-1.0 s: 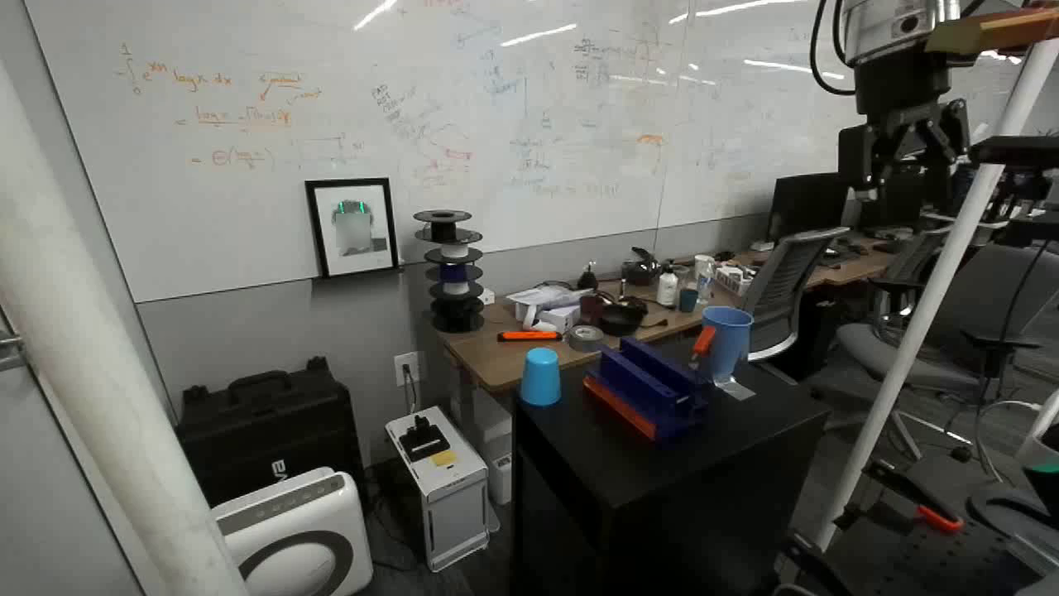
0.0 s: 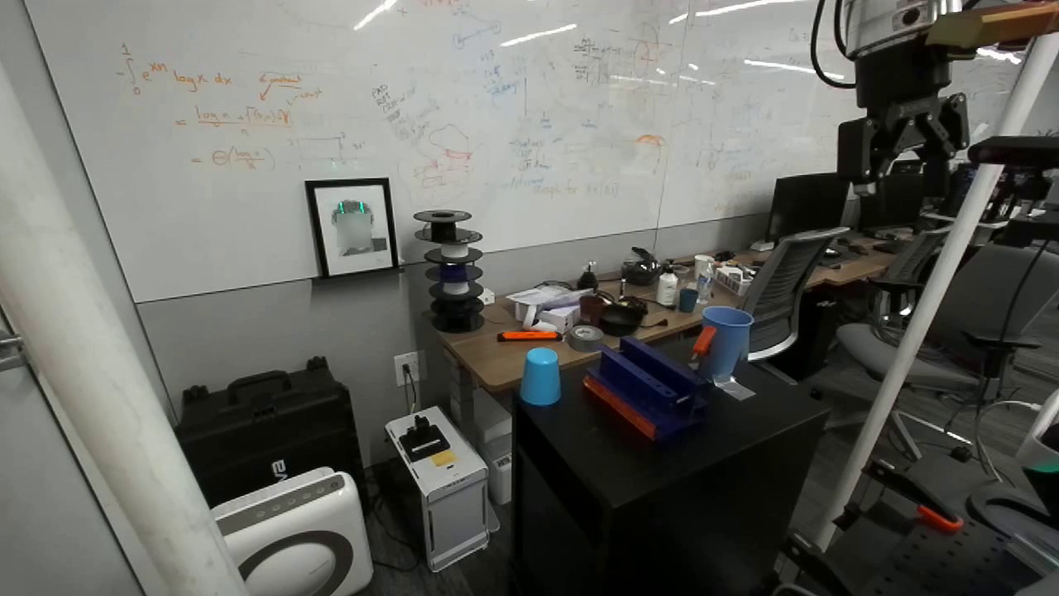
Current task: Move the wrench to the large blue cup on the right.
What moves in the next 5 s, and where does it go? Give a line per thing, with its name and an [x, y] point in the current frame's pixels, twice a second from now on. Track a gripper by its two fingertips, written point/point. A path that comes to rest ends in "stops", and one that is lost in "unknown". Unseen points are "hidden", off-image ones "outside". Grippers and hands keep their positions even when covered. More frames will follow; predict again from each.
orange-handled wrench: [700, 349] [700, 349] [700, 349] [700, 349] [700, 349] [700, 349] [700, 349] [694, 349] [683, 349] [701, 311] [728, 258]
gripper: [934, 195]/[875, 215] [934, 196]/[875, 216] [925, 202]/[868, 221] [853, 203]/[796, 215] [756, 239]/[699, 239] [725, 294]/[669, 292] [726, 330]/[670, 328] [706, 346]/[666, 344] [682, 346]/[670, 345] [686, 327]/[673, 326] [711, 270]/[698, 269]

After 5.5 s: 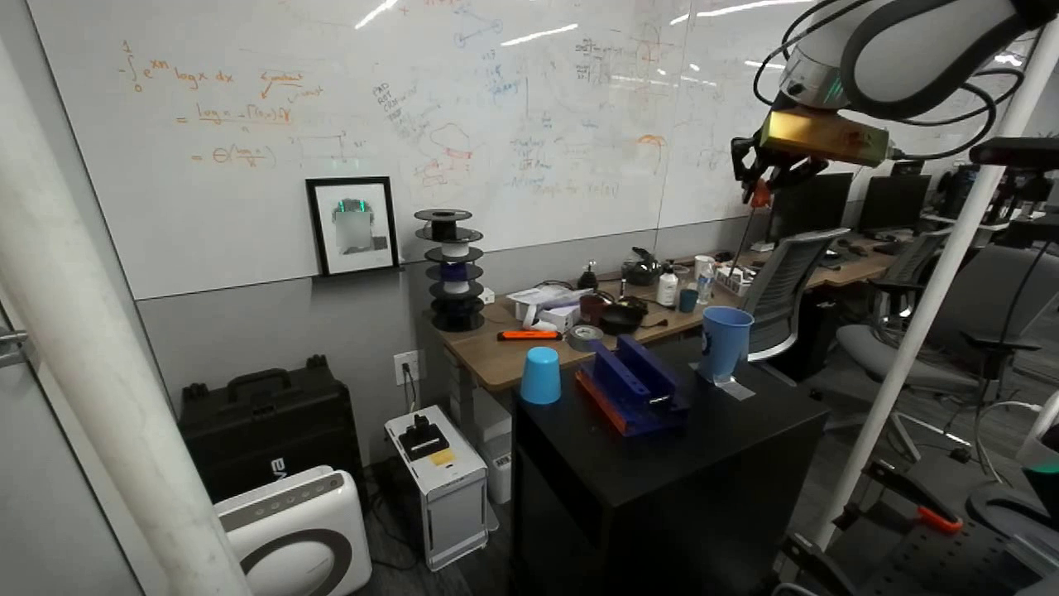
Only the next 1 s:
orange-handled wrench: [755, 209] [743, 262] [731, 316]
gripper: [755, 203]/[743, 201] [743, 245]/[732, 244] [739, 291]/[724, 290]

